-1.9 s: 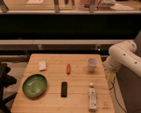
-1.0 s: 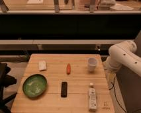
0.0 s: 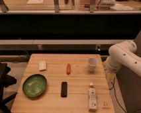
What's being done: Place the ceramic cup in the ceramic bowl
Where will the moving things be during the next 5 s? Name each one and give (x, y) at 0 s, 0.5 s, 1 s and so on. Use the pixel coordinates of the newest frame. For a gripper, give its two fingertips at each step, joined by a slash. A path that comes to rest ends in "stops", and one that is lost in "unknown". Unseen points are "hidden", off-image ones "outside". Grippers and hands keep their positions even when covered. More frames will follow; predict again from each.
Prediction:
robot's right gripper: (108, 82)/(104, 66) (108, 81)/(104, 65) (107, 78)/(103, 62) (103, 75)/(99, 61) (102, 74)/(97, 61) (101, 74)/(96, 61) (100, 74)/(95, 61) (100, 74)/(94, 62) (99, 74)/(93, 62) (99, 75)/(93, 63) (99, 75)/(92, 63)

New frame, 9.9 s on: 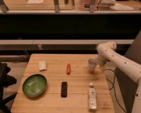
translucent white cup: (92, 64) (92, 64) (92, 64) (92, 64) (96, 64) (94, 64) (93, 64) (92, 63) (91, 62) (89, 63) (85, 63)
robot's right gripper: (101, 73)/(92, 63) (101, 73)/(92, 63) (102, 73)/(93, 63) (101, 72)/(93, 64) (98, 70)/(96, 67) (97, 69)/(96, 68) (97, 68)/(95, 67) (96, 67)/(95, 66) (95, 66)/(94, 66) (93, 66)/(92, 66) (90, 66)/(88, 66)

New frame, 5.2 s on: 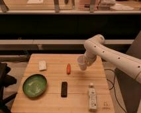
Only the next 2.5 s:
translucent white cup: (82, 63) (79, 63) (75, 63) (70, 64) (67, 66) (66, 67)
robot's right gripper: (88, 66)/(86, 66) (85, 66)/(83, 66) (81, 66)/(80, 66) (77, 67)/(75, 66) (73, 68)/(72, 68) (70, 70)/(68, 70)

